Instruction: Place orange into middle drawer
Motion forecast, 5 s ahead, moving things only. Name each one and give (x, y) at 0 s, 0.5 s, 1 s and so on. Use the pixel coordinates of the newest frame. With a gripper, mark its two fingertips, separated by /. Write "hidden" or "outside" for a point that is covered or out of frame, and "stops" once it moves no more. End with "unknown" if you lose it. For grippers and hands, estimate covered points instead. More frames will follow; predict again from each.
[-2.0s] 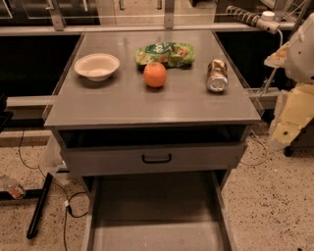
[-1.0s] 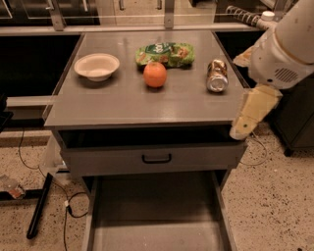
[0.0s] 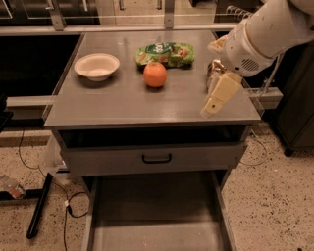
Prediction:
robot gripper with yellowish fingers: (205, 114)/(209, 47) (191, 107)/(201, 46) (179, 101)/(192, 48) (167, 97)/(180, 50) (155, 95)/(169, 51) (151, 96)/(166, 53) (151, 97)/(165, 55) (151, 92)/(159, 59) (152, 87)/(153, 63) stops

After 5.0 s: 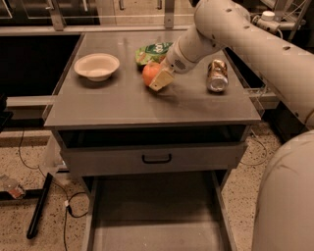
orange: (154, 75) (163, 76) (180, 79) (197, 91) (210, 121) (211, 153) (211, 164) (203, 176) (198, 186) (195, 196) (192, 206)
robot gripper with yellowish fingers: (152, 87)/(153, 63) (160, 89)/(164, 64) (177, 93)/(183, 67) (194, 108)/(202, 79) (207, 140)/(217, 106) (208, 172)/(216, 138) (208, 182)/(215, 149) (200, 193)/(206, 162) (195, 202)/(201, 173) (192, 211)/(198, 184) (189, 221)/(195, 194)

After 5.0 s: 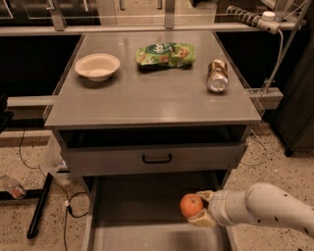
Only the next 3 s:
orange: (192, 206) (182, 209) (178, 212) (177, 214) stops
robot gripper with yellowish fingers: (189, 221)/(195, 194) (180, 223)/(186, 197) (177, 225)/(182, 200) (176, 226)/(180, 201) stops

